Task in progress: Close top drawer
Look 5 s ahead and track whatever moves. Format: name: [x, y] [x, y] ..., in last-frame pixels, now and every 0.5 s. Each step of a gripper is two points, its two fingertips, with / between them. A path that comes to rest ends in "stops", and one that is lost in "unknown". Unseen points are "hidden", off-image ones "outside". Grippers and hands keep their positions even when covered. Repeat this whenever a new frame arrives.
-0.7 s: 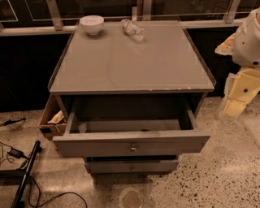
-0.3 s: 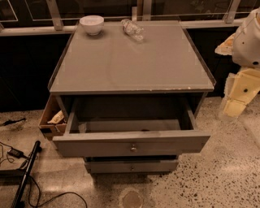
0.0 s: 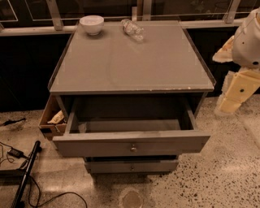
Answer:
robot gripper with yellow fingers: [213, 59]/[220, 113] [210, 78]/[211, 100] [200, 99]/[199, 106] [188, 120]/[188, 123] [180, 141]/[179, 144] [179, 147]/[179, 149] [179, 152]/[179, 155] [178, 157]/[178, 159] [176, 158]/[176, 160] [173, 155]/[173, 157] [170, 149]/[170, 152]

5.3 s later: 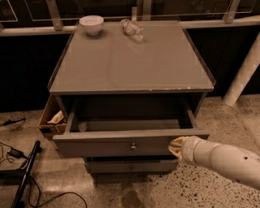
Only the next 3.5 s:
gray top drawer: [132, 128] [132, 122] [131, 117] [131, 113] [131, 109] stops
robot gripper with yellow fingers: [169, 145]/[169, 148] [168, 139]/[168, 142] [167, 134]/[167, 136] [165, 128]/[165, 131] [163, 124]/[163, 127] [162, 125]/[162, 128] [164, 129]/[163, 132] [165, 133]/[165, 136]

